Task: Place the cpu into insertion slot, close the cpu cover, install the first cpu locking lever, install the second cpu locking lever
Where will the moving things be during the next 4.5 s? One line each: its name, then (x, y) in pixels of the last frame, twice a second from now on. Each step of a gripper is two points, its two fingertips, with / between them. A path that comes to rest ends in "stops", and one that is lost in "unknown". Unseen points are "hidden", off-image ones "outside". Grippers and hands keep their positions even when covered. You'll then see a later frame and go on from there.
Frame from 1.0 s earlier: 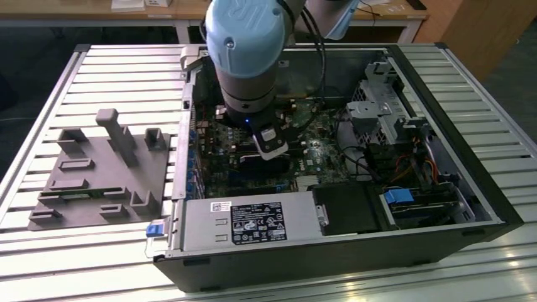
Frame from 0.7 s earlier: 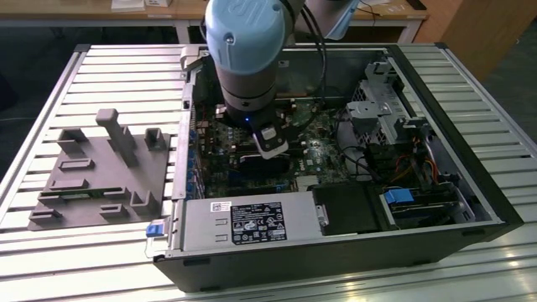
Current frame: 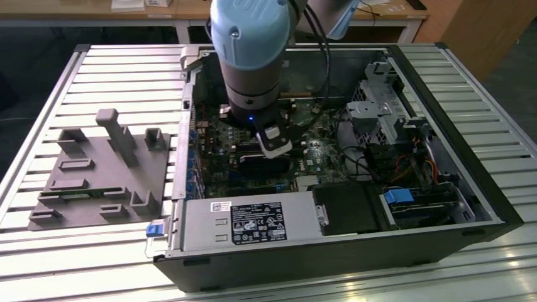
gripper: (256, 133)/(256, 133) (263, 132)/(262, 132) (268, 132)/(268, 132) (269, 131)/(268, 131) (269, 131)/(269, 131) (271, 132)/(271, 132) stops

